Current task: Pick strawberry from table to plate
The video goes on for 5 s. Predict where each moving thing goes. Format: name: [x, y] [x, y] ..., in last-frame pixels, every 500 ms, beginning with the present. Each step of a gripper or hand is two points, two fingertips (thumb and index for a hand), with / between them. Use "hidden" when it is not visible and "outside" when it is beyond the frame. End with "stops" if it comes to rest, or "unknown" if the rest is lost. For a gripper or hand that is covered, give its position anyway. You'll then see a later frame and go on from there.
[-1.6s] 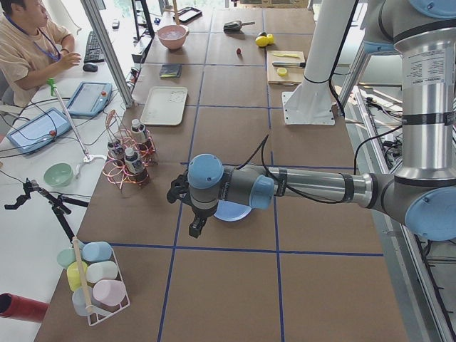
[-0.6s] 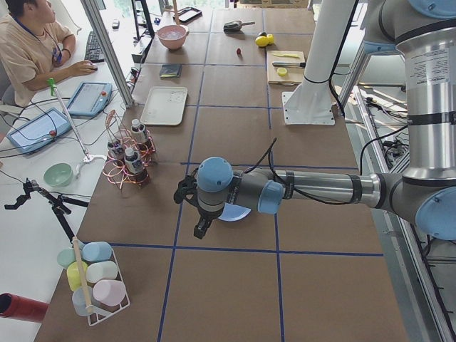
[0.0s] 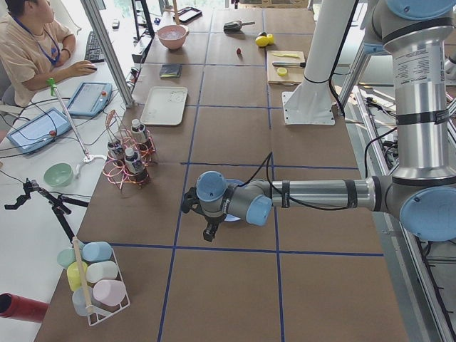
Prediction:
blue plate: [230, 201] [230, 199] [230, 197] [230, 191] [230, 151] [231, 111] [232, 103] stops
hand on the left: [89, 63]/[96, 66] [89, 63]/[96, 67] [89, 63]/[97, 67] [89, 63]/[97, 67] [89, 63]/[97, 67] [89, 63]/[97, 67] [89, 63]/[97, 67] [89, 63]/[97, 67] [89, 63]/[96, 67] [90, 57]/[96, 61] [90, 47]/[97, 50]
robot's left gripper: [212, 236]/[222, 214] [214, 231]/[223, 212] [217, 227]/[225, 210] [221, 211]/[222, 210] [214, 164]/[214, 163] [228, 123]/[228, 122] [235, 114]/[235, 113] [235, 115]/[235, 114] [234, 118]/[234, 117] [234, 120]/[233, 114] [234, 121]/[233, 110]
robot's right gripper: [237, 11]/[233, 7] [238, 13]/[234, 9] [238, 15]/[234, 11] [238, 16]/[234, 12] [237, 22]/[233, 19] [237, 31]/[235, 28] [239, 33]/[237, 30] [239, 33]/[238, 30] [239, 34]/[237, 31] [241, 44]/[239, 39] [243, 52]/[241, 46]

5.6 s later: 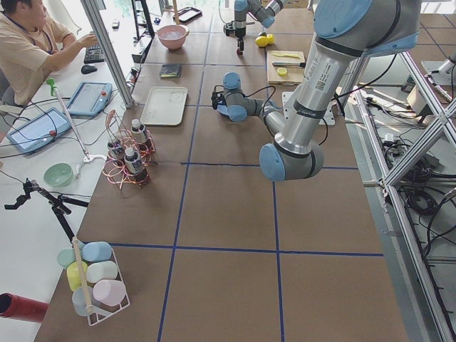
red strawberry: [239, 51] [238, 53] [238, 56] [237, 57] hidden hidden hidden hidden [233, 104] stops
hand on the left: [91, 35]/[98, 37] [87, 36]/[94, 38] [84, 37]/[90, 40] [82, 43]/[89, 46] [85, 57]/[92, 61] [83, 60]/[90, 64] [78, 59]/[84, 63] [70, 55]/[74, 58] [27, 31]/[25, 23] [31, 30]/[31, 23] [35, 30]/[37, 23]
robot's left gripper: [233, 121]/[233, 110] [233, 120]/[233, 109] [234, 118]/[234, 107] [234, 119]/[234, 108] [224, 130]/[225, 118] [222, 132]/[224, 119] [222, 133]/[224, 119] [222, 135]/[224, 121] [212, 166]/[218, 152] [189, 207]/[201, 191] [186, 234]/[199, 212]
robot's right gripper: [241, 56]/[239, 49] [240, 57]/[239, 51] [240, 55]/[239, 53] [240, 73]/[240, 71] [237, 99]/[239, 97] [234, 105]/[235, 103] [233, 107]/[235, 105] [231, 102]/[236, 96] [231, 69]/[234, 63] [225, 30]/[225, 24] [228, 8]/[226, 2]

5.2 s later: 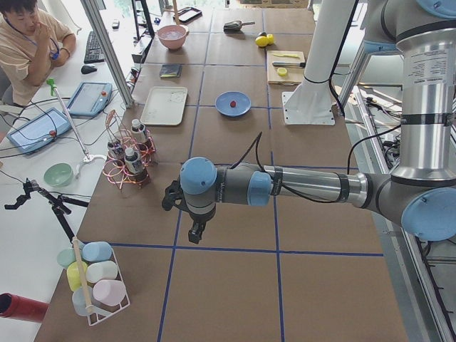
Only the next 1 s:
hand on the left: [37, 30]/[39, 23] [44, 53]/[47, 47] [51, 76]/[56, 70]

